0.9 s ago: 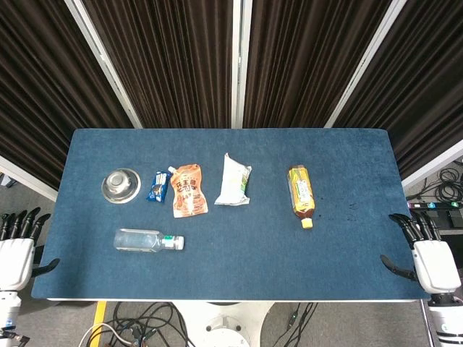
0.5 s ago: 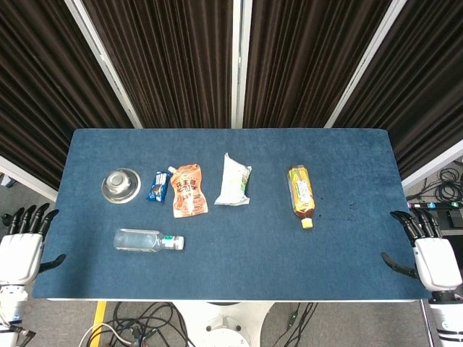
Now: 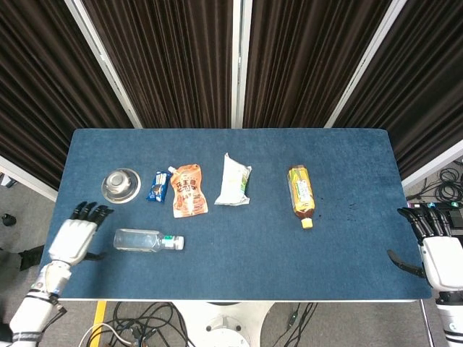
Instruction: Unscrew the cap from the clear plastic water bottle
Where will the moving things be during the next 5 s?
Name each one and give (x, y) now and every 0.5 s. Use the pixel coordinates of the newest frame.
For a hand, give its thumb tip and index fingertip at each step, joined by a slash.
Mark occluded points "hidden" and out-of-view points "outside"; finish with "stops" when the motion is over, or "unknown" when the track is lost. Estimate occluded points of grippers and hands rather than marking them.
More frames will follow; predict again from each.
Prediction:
clear plastic water bottle: (145, 241) (145, 241) (147, 240) (174, 233) (209, 237) (219, 238) (220, 239) stops
white bottle cap: (179, 243) (179, 243) (181, 240) (208, 228) (242, 234) (251, 235) (252, 236) (254, 237) (256, 238) stops
left robot hand: (103, 256)/(113, 210) (131, 259)/(142, 219) (145, 253)/(148, 224) (176, 246)/(174, 220) (211, 250)/(210, 224) (221, 251)/(221, 224) (221, 252)/(222, 225) stops
right robot hand: (388, 251)/(398, 210) (386, 251)/(396, 210) (384, 251)/(393, 210) (342, 251)/(337, 206) (292, 256)/(275, 210) (270, 263)/(251, 223) (273, 266)/(255, 226) (268, 272)/(247, 233) (268, 268)/(247, 229) (271, 266)/(251, 227) (270, 273)/(248, 233)

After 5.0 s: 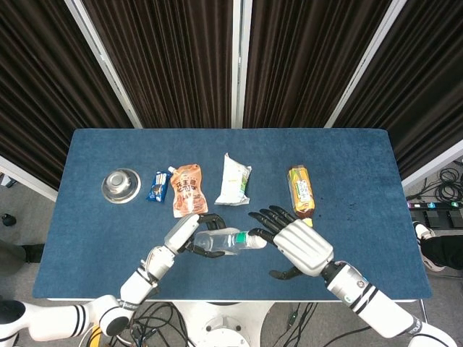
clear plastic water bottle: (223, 241) (223, 240) (223, 240) (224, 241) (224, 240) (224, 238) (223, 236) (216, 233) (193, 232) (179, 229) (177, 228)
white bottle cap: (258, 239) (258, 239) (257, 238) (258, 238) (259, 237) (257, 234) (255, 231) (269, 224) (292, 220) (288, 227) (267, 227)
left robot hand: (224, 254)/(225, 227) (225, 253)/(225, 226) (225, 253)/(225, 226) (226, 254)/(226, 227) (226, 253)/(227, 225) (225, 252)/(225, 224) (224, 251)/(224, 223) (213, 246)/(213, 220) (185, 243)/(189, 219) (161, 240)/(171, 207) (129, 226)/(132, 189)
right robot hand: (270, 273)/(248, 233) (270, 267)/(250, 228) (268, 255)/(252, 227) (266, 248)/(253, 227) (264, 246)/(251, 226) (262, 244)/(250, 223) (260, 241)/(248, 220) (272, 233)/(262, 214) (295, 229)/(286, 210) (291, 235)/(283, 217) (272, 233)/(261, 217)

